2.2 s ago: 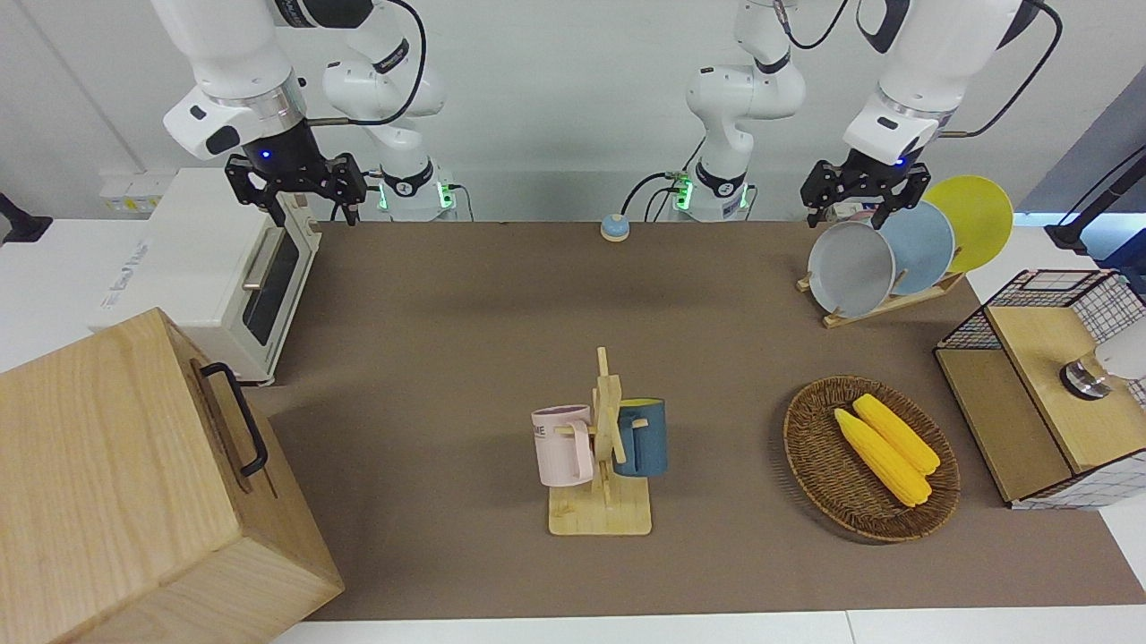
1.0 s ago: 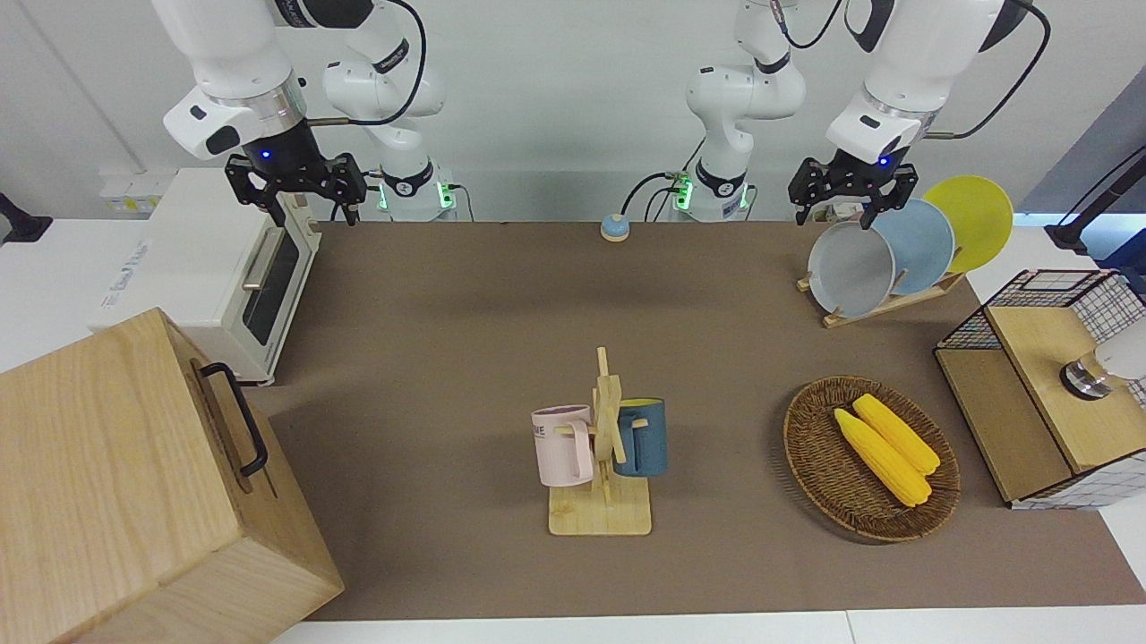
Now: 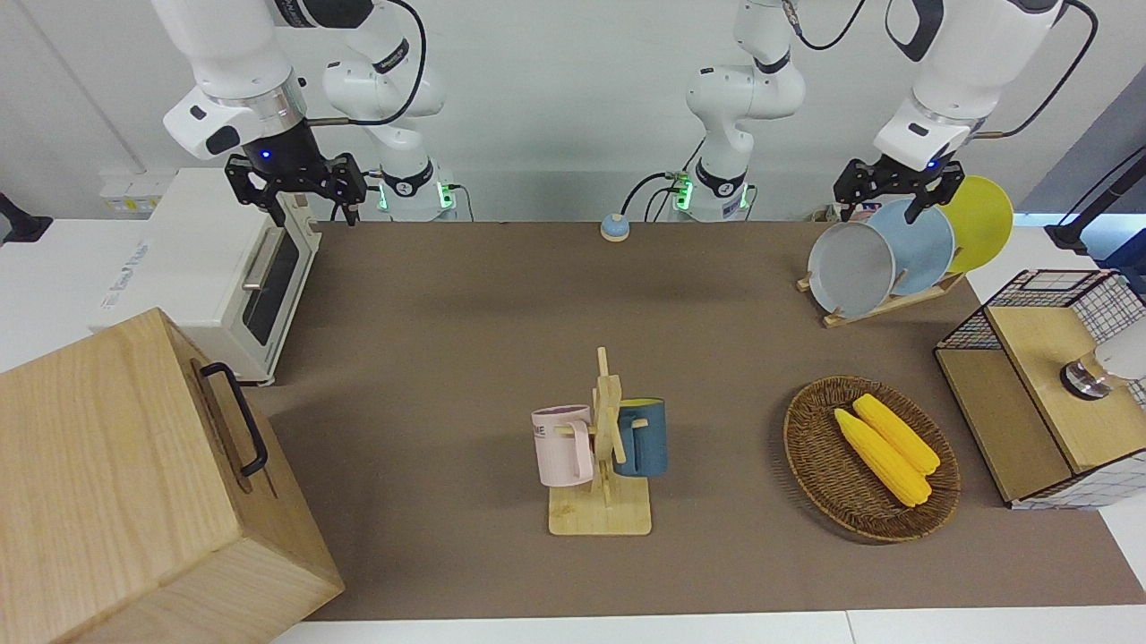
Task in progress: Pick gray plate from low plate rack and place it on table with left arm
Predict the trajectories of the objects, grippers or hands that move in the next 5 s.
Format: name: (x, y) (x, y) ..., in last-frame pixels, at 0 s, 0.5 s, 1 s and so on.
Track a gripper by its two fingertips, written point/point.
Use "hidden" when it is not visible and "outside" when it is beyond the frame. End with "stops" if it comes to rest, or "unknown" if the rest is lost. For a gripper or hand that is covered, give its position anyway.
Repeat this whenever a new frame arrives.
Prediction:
gray plate: (851, 268) (851, 268) (851, 268) (851, 268) (851, 268) (851, 268) (851, 268) (851, 268) (851, 267) (852, 264) (848, 241)
robot's left gripper: (861, 217)/(921, 219) (902, 213)/(959, 217) (891, 229)/(946, 232) (877, 239)/(929, 241) (862, 256)/(911, 258) (856, 259)/(904, 261) (856, 262)/(897, 263) (870, 266)/(877, 266) (870, 265)/(876, 266) (879, 248)/(885, 249) (892, 208)/(897, 208)

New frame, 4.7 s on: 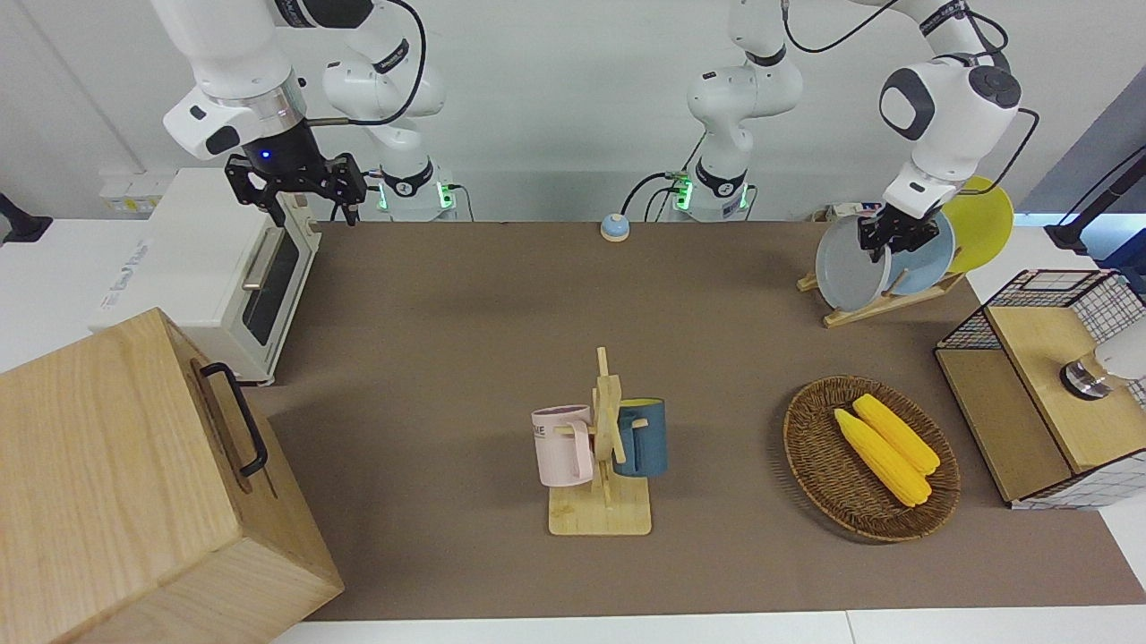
gray plate: (852, 263) (844, 222) (831, 186) (793, 186) (774, 195) (764, 219) (755, 236) (739, 254) (725, 265) (723, 269) (721, 274)
robot's left gripper: (890, 229)/(896, 229) (880, 191)/(885, 191) (851, 182)/(857, 182) (814, 186)/(819, 187) (795, 202)/(799, 204) (788, 226)/(792, 228) (774, 246)/(777, 247) (762, 258)/(765, 260) (746, 270)/(749, 271) (746, 274)/(749, 275) (736, 271)/(759, 283)

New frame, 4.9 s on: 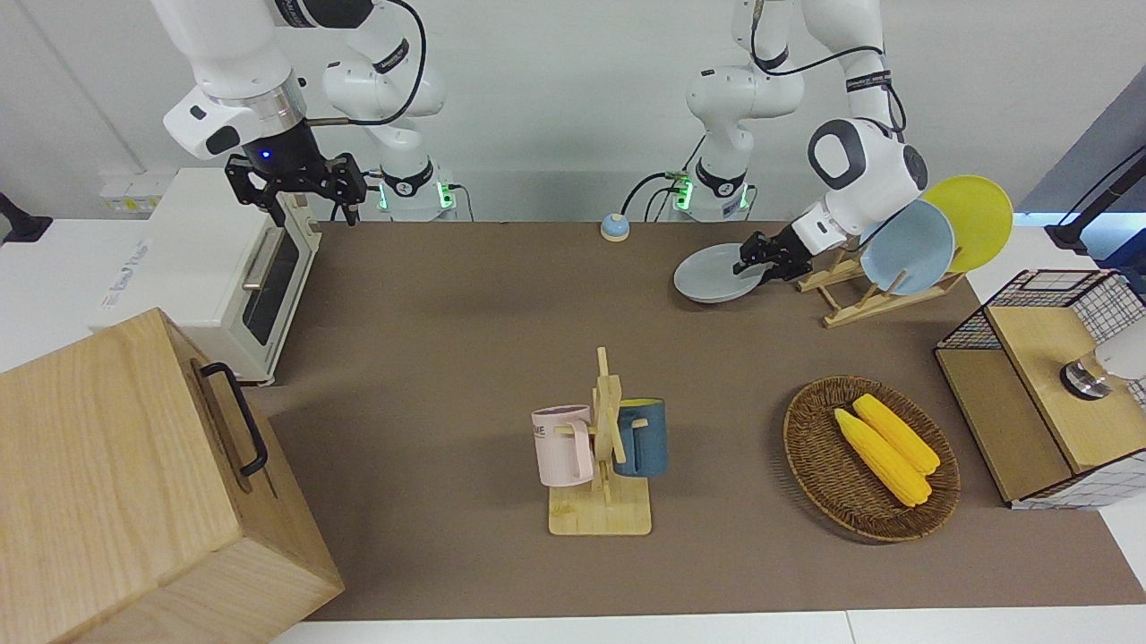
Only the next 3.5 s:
robot's left gripper: (736, 272)/(756, 282) (739, 269)/(772, 285) (759, 267)/(797, 283) (790, 238)/(835, 250) (802, 213)/(854, 220) (804, 215)/(858, 220) (805, 215)/(859, 220) (800, 223)/(856, 227)

